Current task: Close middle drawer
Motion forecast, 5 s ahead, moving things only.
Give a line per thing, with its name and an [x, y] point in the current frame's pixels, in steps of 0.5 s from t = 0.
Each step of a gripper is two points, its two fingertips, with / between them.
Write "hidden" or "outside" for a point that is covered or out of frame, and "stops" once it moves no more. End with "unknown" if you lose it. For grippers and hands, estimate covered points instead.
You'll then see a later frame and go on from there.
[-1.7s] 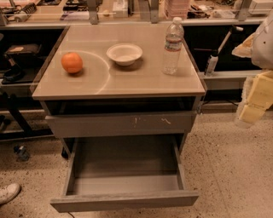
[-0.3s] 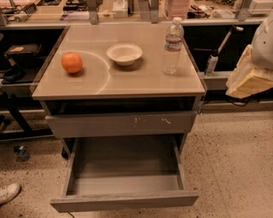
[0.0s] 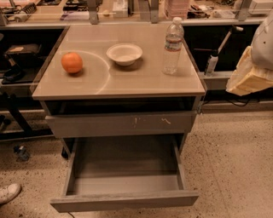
robot gripper: [227, 85]/[229, 91] [229, 97]/[230, 103] [225, 121]/[228, 128] [220, 153]/[223, 159] [215, 184]/[218, 191] [199, 199]/[204, 204] [183, 207]/[188, 212] [171, 210]/[175, 215] [167, 210]/[171, 214] [165, 208]/[170, 213] [164, 203]/[169, 207]

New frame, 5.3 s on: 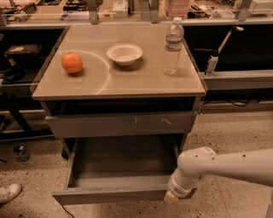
gray wooden drawer: [125, 167] [125, 163] [125, 163] [125, 161] [125, 159] [125, 157] [125, 157] [125, 157] [125, 157] [124, 155] [124, 154]
robot gripper: [164, 198]/[169, 202] [163, 188]/[168, 192] [164, 191]/[168, 195] [164, 184]/[169, 188] [164, 177]/[169, 181] [166, 173]/[170, 177] [171, 175]/[175, 178] [174, 185]/[179, 189] [174, 190]/[178, 195] [169, 187]/[174, 191] [165, 184]/[170, 188]

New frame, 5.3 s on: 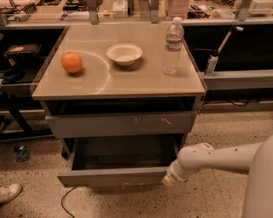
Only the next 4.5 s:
gray wooden drawer: [124, 152] [124, 150] [124, 146] [124, 143] [124, 142] [124, 139] [124, 137] [123, 134] stops
robot gripper: [163, 181]/[167, 186] [163, 177]/[167, 181] [163, 173]/[166, 177] [163, 168]/[167, 172] [163, 166]/[166, 171] [163, 164]/[167, 168] [164, 159]/[168, 163] [164, 154]/[167, 158] [165, 152]/[168, 157] [167, 154]/[170, 159]

